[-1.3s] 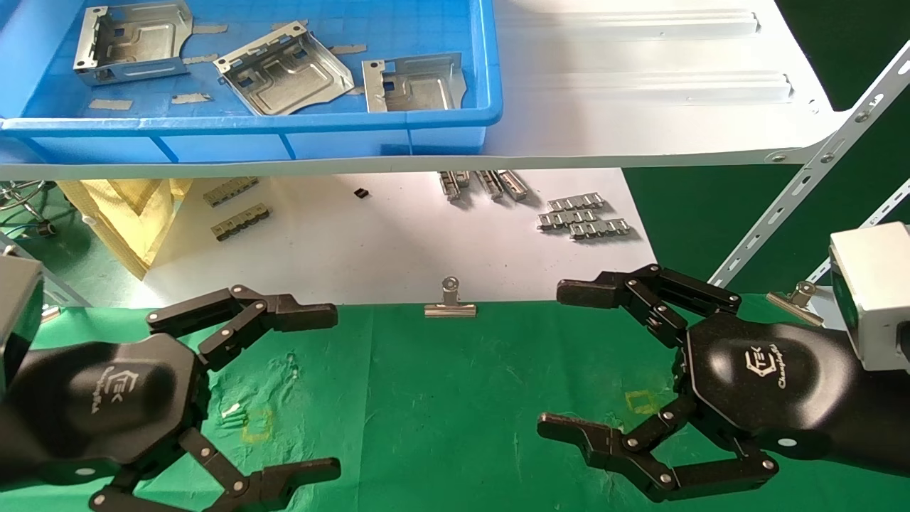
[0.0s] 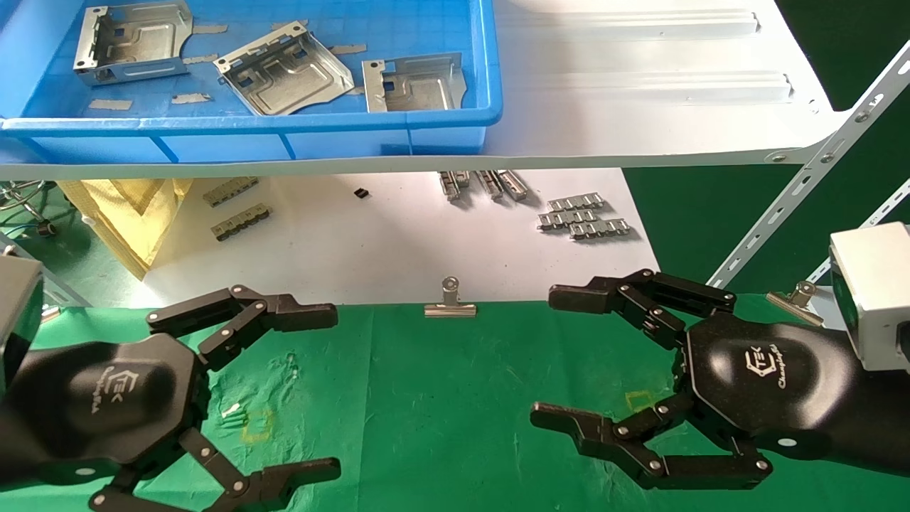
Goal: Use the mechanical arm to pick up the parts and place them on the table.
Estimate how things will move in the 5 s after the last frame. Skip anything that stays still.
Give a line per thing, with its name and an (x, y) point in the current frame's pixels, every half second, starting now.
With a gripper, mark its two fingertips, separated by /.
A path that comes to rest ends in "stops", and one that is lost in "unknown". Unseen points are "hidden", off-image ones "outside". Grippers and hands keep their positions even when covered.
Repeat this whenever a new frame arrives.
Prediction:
stamped metal bracket: (284, 68) (284, 68) (284, 68) (284, 68) (284, 68) (284, 68) (284, 63) (295, 55) (298, 83) (269, 248) (247, 386)
robot's left gripper: (336, 449)/(332, 323) (335, 446)/(332, 320) (321, 193)/(290, 110) (301, 21)/outside (284, 54)/(238, 10) (274, 61)/(239, 28) (264, 38)/(249, 24) outside outside (261, 153)/(258, 140) (251, 338)/(252, 327)
robot's right gripper: (543, 415)/(552, 293) (531, 388)/(538, 310) (525, 358)/(528, 334) (525, 349)/(526, 342) (525, 349)/(526, 342) (525, 349)/(526, 342) (525, 355)/(527, 336) (529, 381)/(535, 315) (541, 412)/(550, 295) (548, 422)/(557, 289) (549, 423)/(557, 289)

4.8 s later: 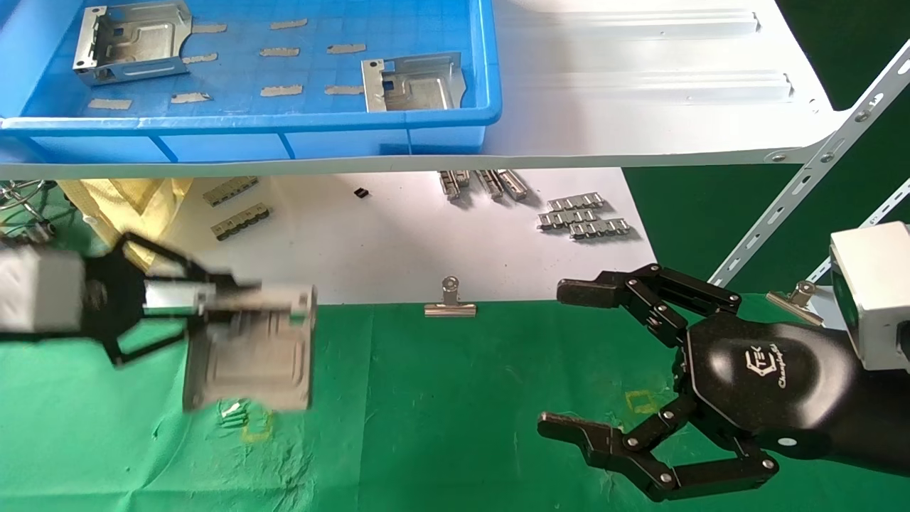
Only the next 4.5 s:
stamped metal bracket: (252, 347) (247, 422) (264, 408) stops
robot's left gripper: (254, 283)/(254, 271) (249, 368)/(250, 358) (252, 363)/(253, 347) (250, 329)/(241, 294) (247, 335)/(229, 281) (269, 339)/(250, 274) (295, 344)/(278, 271) (315, 367)/(302, 280) (332, 426)/(326, 311) (337, 464)/(335, 331)

